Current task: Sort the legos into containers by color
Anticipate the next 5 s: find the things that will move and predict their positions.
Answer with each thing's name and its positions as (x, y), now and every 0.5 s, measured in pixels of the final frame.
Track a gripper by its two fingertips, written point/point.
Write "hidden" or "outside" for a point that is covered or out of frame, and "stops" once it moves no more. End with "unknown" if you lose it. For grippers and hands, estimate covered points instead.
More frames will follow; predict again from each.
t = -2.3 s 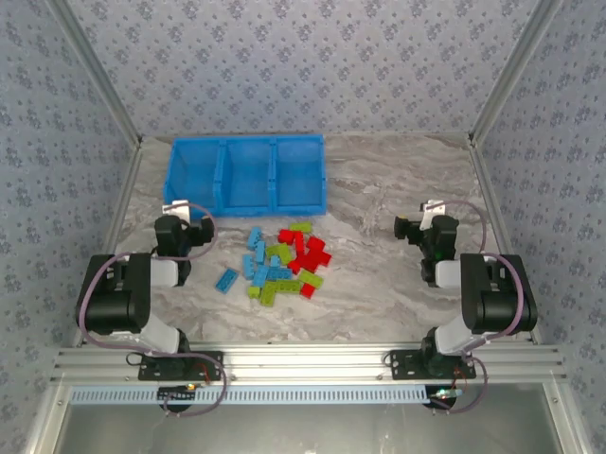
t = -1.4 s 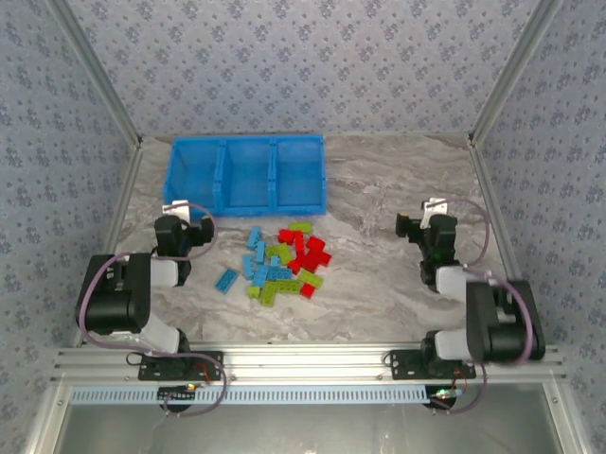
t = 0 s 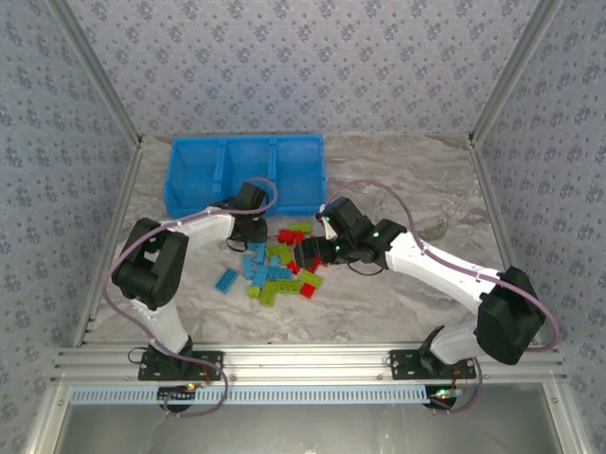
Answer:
narrow blue lego brick: (254, 237) hidden hidden hidden hidden (205, 192) stops
long red lego brick: (299, 242) (299, 242) (299, 242) (299, 242) (299, 242) (299, 242) hidden (291, 198) (294, 189) stops
square red lego brick: (286, 236) (286, 236) (286, 236) (286, 236) (286, 236) hidden (273, 236) stops
robot's left gripper: (251, 234)/(260, 234) (237, 209)/(242, 209) (182, 163)/(187, 162) (185, 173)/(196, 171) (222, 173)/(247, 178) (216, 241)/(246, 260) (214, 242)/(244, 262) (207, 239)/(238, 259) (205, 239)/(236, 258) (201, 240)/(235, 255) (228, 291)/(251, 285)
robot's right gripper: (299, 257)/(330, 253) (301, 254)/(332, 250) (300, 249)/(331, 245) (309, 249)/(340, 246) (293, 237)/(318, 236) (285, 240)/(303, 238) (292, 241)/(298, 240) (296, 199)/(302, 198) (293, 180)/(302, 178) (293, 170)/(307, 167) (293, 227)/(323, 212)

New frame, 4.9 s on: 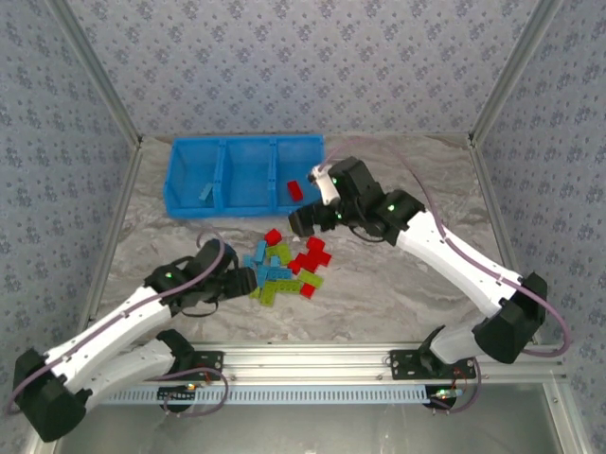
small green lego brick: (254, 292) hidden hidden hidden hidden (255, 185) stops
robot's left gripper: (225, 287)/(250, 280) (243, 295)/(261, 292) (246, 289)/(259, 287) (245, 269)/(254, 267) (229, 178)/(239, 176) (232, 170)/(250, 167) (241, 196)/(264, 215) (246, 223)/(263, 250) (247, 222)/(264, 250) (244, 220)/(262, 248) (243, 220)/(262, 251)
robot's right gripper: (293, 220)/(324, 205) (291, 245)/(320, 232) (291, 244)/(320, 232) (291, 243)/(321, 230) (296, 237)/(327, 226) (305, 241)/(337, 232) (311, 255)/(340, 248) (318, 257)/(334, 254) (324, 257)/(329, 256) (325, 241)/(336, 240) (316, 257)/(330, 255)

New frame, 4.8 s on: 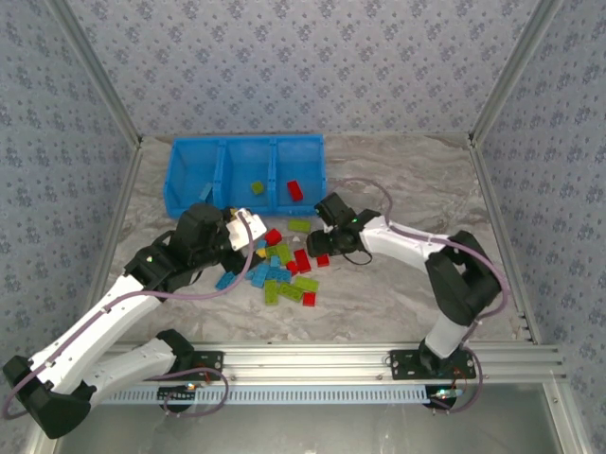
long red lego brick: (322, 254) hidden hidden (303, 194) stops
wide blue lego brick: (226, 280) (226, 280) (226, 280) (226, 280) (226, 280) hidden hidden hidden hidden (201, 178) (201, 178)
robot's left gripper: (243, 219)/(262, 248) (251, 228)/(266, 265) (242, 220)/(261, 255) (225, 212)/(252, 236) (211, 248)/(238, 249) (214, 287)/(238, 286) (224, 279)/(233, 278) (186, 197)/(196, 194) (187, 183)/(204, 179) (227, 185)/(246, 197) (245, 248)/(256, 271)
robot's right gripper: (314, 248)/(334, 246) (321, 251)/(329, 250) (289, 174)/(297, 172) (289, 176)/(304, 171) (293, 213)/(318, 199) (293, 232)/(318, 219) (286, 253)/(308, 240) (294, 240)/(318, 228) (303, 240)/(328, 228) (294, 239)/(319, 231) (302, 229)/(326, 225)

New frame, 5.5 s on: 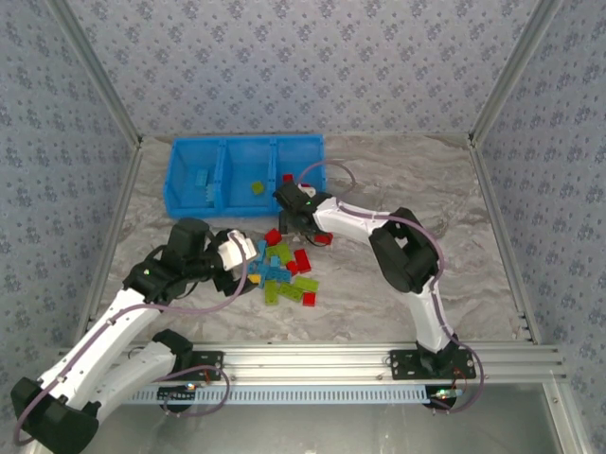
square red lego brick: (323, 237) (323, 239) (330, 247) stops
robot's left gripper: (245, 244)/(258, 275) (244, 243)/(258, 275) (230, 230)/(252, 260) (169, 208)/(207, 216) (164, 209)/(202, 217) (207, 230)/(237, 229) (235, 269)/(251, 267) (246, 267)/(252, 266) (198, 214)/(205, 212) (183, 183)/(197, 180) (213, 174)/(228, 175)
robot's right gripper: (289, 225)/(315, 225) (290, 225)/(310, 226) (291, 214)/(311, 212) (236, 175)/(253, 165) (230, 168)/(251, 153) (278, 229)/(296, 201) (305, 256)/(326, 228) (292, 257)/(314, 234) (295, 236)/(323, 220) (305, 237)/(334, 223) (332, 236)/(363, 235)

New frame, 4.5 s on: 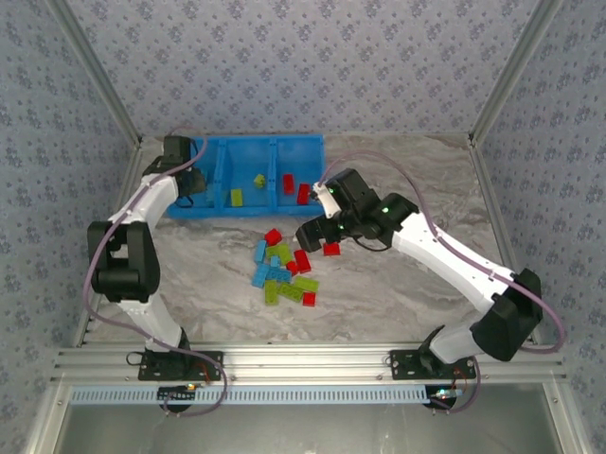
square red lego brick: (331, 249) (331, 249) (330, 249) hidden hidden hidden (299, 201) stops
robot's left gripper: (184, 186)/(196, 183) (201, 172)/(217, 170) (256, 245)/(266, 265) (265, 267)/(267, 304) (255, 254)/(263, 292) (241, 235)/(259, 269) (238, 233)/(260, 264) (243, 231)/(265, 235) (253, 257)/(267, 258) (255, 255)/(261, 256) (229, 212)/(235, 212)
robot's right gripper: (303, 237)/(332, 223) (330, 235)/(362, 232) (321, 247)/(347, 246) (329, 249)/(343, 248) (296, 210)/(310, 206) (284, 180)/(303, 173) (294, 182)/(319, 172) (312, 226)/(341, 213) (317, 228)/(347, 221) (314, 231)/(343, 225) (312, 231)/(341, 226)

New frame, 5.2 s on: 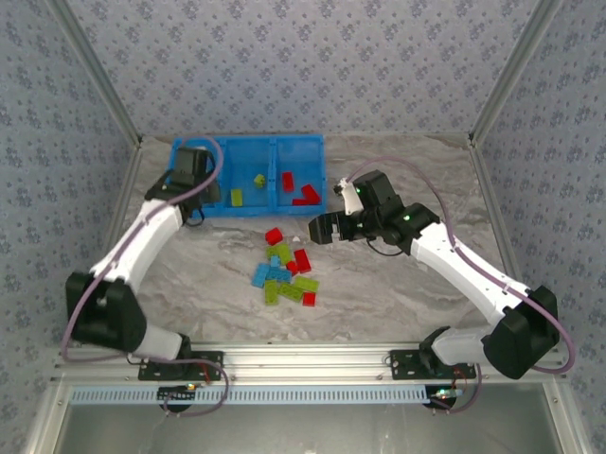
square red lego brick: (273, 236) (273, 236) (273, 236) hidden hidden hidden hidden (294, 193) stops
robot's left gripper: (202, 187)/(208, 186) (186, 175)/(201, 172) (234, 194)/(251, 203) (248, 266)/(258, 296) (250, 266)/(260, 301) (247, 260)/(259, 296) (243, 257)/(256, 291) (232, 241)/(256, 267) (243, 247)/(268, 242) (265, 250)/(280, 246) (263, 255)/(273, 253)
robot's right gripper: (312, 231)/(341, 226) (316, 232)/(346, 228) (302, 241)/(332, 236) (264, 239)/(290, 230) (267, 240)/(281, 234) (276, 208)/(288, 202) (287, 176)/(303, 169) (297, 182)/(321, 172) (307, 236)/(332, 220) (304, 240)/(329, 225) (303, 239)/(328, 225)

